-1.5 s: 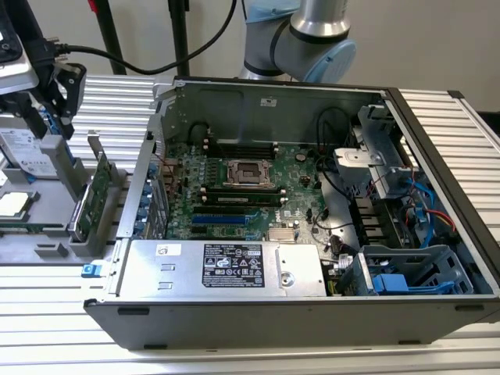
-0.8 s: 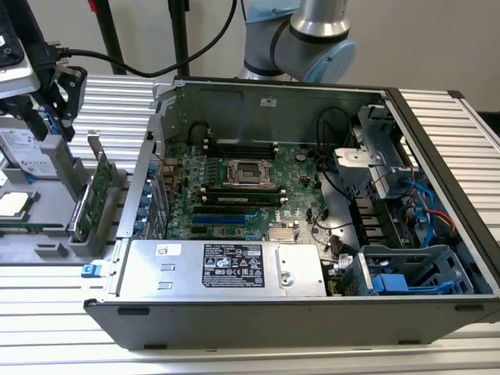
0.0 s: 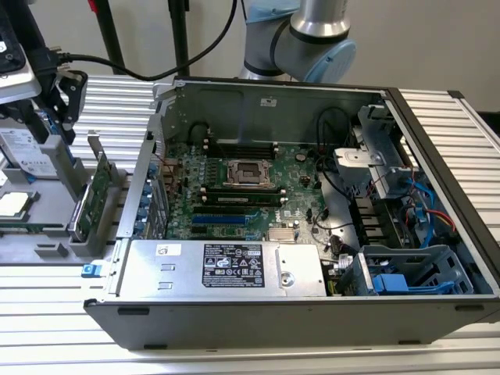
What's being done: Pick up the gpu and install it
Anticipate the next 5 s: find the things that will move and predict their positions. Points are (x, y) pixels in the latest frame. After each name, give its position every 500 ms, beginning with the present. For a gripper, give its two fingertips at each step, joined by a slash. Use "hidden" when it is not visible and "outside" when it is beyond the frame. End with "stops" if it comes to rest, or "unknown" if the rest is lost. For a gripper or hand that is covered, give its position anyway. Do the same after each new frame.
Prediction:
gripper: (85, 133)/(17, 131) (85, 136)/(18, 133) (85, 138)/(18, 135) (85, 140)/(19, 138) (86, 142)/(19, 139) (86, 144)/(20, 141) (86, 145)/(20, 143) (86, 147)/(21, 145) (87, 150)/(21, 148) (86, 154)/(20, 152) (85, 159)/(19, 156)

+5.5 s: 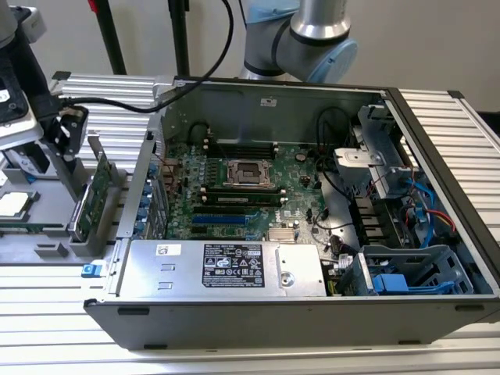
gripper: (85, 163)/(18, 161) (84, 167)/(17, 165) (84, 171)/(17, 169) (85, 174)/(18, 172) (85, 176)/(19, 174) (86, 178)/(21, 176) (87, 180)/(22, 178) (87, 180)/(22, 178) (88, 181)/(22, 179) stops

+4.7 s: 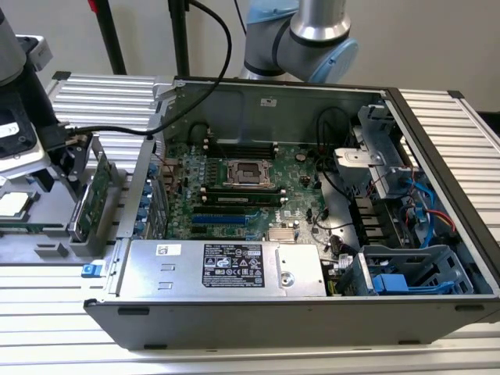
gripper: (88, 183)/(23, 181) (89, 185)/(24, 183) (90, 186)/(25, 184) (93, 187)/(29, 185) (95, 188)/(31, 186) (97, 188)/(33, 186) (98, 189)/(35, 187) (99, 189)/(36, 187) (100, 187)/(38, 185) (101, 185)/(40, 182) (102, 184)/(40, 181)

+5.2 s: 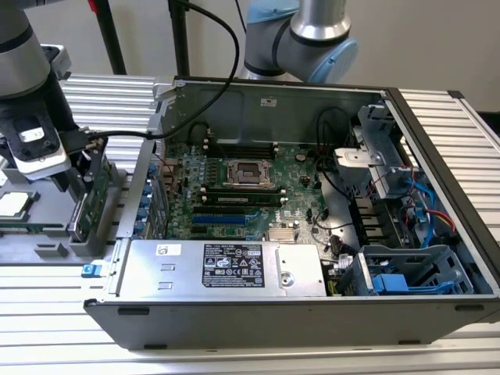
gripper: (102, 184)/(40, 181) (102, 185)/(41, 182) (103, 187)/(43, 185) (104, 189)/(44, 186) (104, 189)/(44, 186) (104, 189)/(45, 187) (105, 190)/(46, 187) (105, 190)/(47, 188) stops

